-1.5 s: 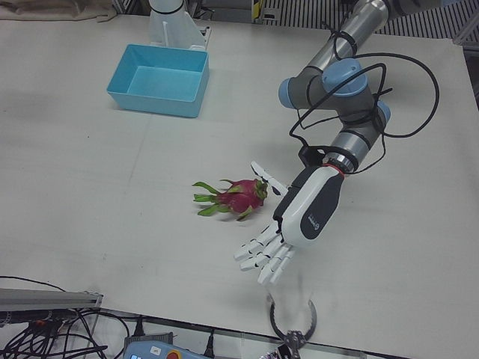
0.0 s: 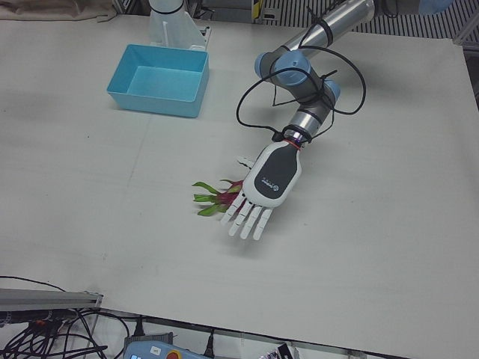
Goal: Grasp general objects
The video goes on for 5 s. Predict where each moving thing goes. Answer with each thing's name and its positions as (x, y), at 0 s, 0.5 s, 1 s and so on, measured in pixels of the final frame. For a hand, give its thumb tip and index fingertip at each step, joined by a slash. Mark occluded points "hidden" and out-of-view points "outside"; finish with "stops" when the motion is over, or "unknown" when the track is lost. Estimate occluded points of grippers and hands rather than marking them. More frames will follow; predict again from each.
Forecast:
pink dragon fruit with green leaves: (235, 197) (235, 197) (235, 197) (235, 197) (235, 197) (235, 197) (235, 197) (234, 197) (232, 195) (230, 193) (228, 191)
white five-fingered robot hand: (239, 159)/(222, 223) (244, 165)/(225, 225) (245, 168)/(222, 223) (244, 170)/(217, 220) (245, 172)/(214, 217) (253, 177)/(219, 220) (253, 179)/(226, 220) (252, 181)/(233, 220) (250, 180)/(232, 217) (247, 179)/(230, 214) (244, 177)/(228, 211)

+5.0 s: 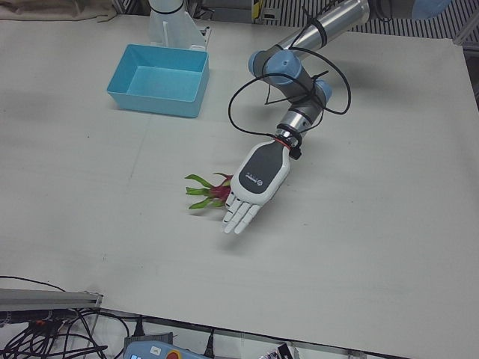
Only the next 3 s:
pink dragon fruit with green leaves: (228, 191) (172, 150) (134, 112) (127, 81) (120, 49) (118, 40) (118, 40)
white five-fingered robot hand: (244, 177)/(228, 211) (189, 140)/(169, 168) (151, 105)/(129, 130) (144, 75)/(118, 99) (136, 45)/(108, 68) (133, 36)/(103, 55) (130, 35)/(101, 49)

